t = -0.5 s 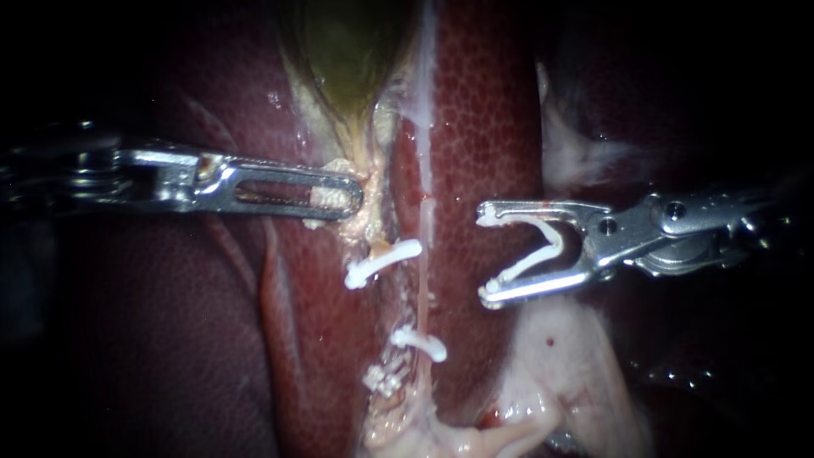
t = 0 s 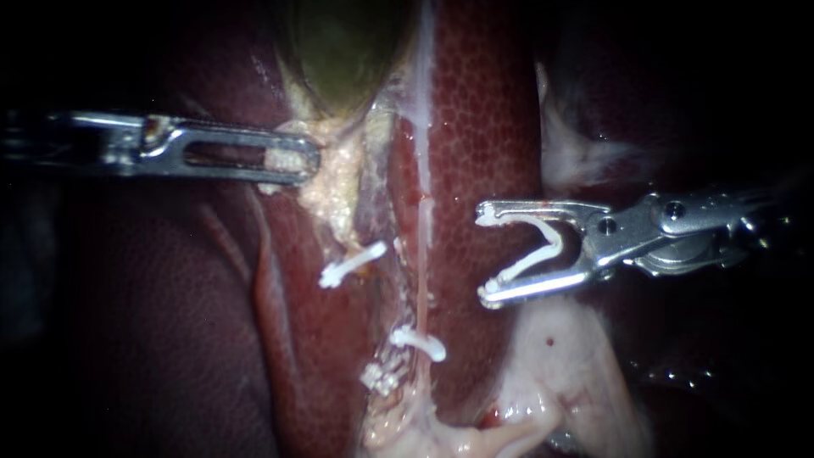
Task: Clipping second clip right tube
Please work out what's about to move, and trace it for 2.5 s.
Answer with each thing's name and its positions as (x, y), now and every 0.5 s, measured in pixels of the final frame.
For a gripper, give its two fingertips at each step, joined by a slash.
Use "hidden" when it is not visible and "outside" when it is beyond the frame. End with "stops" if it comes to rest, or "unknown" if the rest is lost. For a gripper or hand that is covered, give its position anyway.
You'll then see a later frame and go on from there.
white surgical clip: (521, 251) (518, 253) (478, 291) (442, 314) (423, 320) (415, 322)
left gripper: (320, 155)/(318, 164) (282, 137)/(280, 148) (284, 137)/(282, 148) stops
right gripper: (478, 209)/(482, 302) (474, 211)/(478, 304) (444, 258)/(441, 335) (409, 285)/(411, 354) (390, 296)/(393, 356) (382, 300)/(383, 355)

